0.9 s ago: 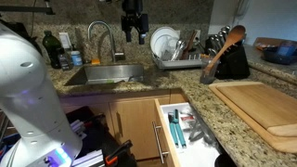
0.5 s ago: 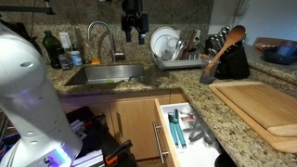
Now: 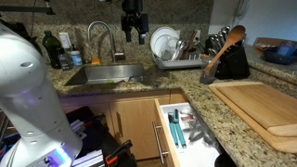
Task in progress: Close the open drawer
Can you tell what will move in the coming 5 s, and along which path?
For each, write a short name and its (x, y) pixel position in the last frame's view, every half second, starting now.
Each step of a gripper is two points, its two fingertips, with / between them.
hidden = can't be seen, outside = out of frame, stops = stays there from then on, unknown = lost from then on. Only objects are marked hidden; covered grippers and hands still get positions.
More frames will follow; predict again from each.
gripper: (143, 44)/(130, 42) (128, 58)/(119, 54) (90, 78)/(89, 72) (92, 84)/(94, 83) (88, 89)/(94, 90) (100, 96)/(111, 101) (99, 101)/(115, 108) (101, 124)/(122, 131) (99, 132)/(121, 139) (110, 144)/(134, 151) (120, 136)/(143, 142)

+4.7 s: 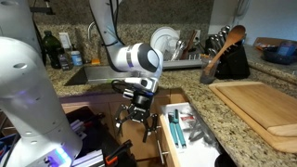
wooden drawer with metal handle: (186, 136) (190, 136) (194, 136) (197, 136) (203, 136) (203, 136) (203, 136) (203, 136) (203, 136) (204, 136) (208, 137)
gripper: (120, 136)/(144, 141) (127, 138)/(150, 140) (150, 141)/(167, 135) (157, 142)/(175, 134) (192, 132)/(213, 124) (187, 127)/(206, 119) (173, 110)/(186, 101) (162, 113)/(175, 107) (160, 114)/(173, 108) (164, 127)/(178, 119) (186, 130)/(201, 120)

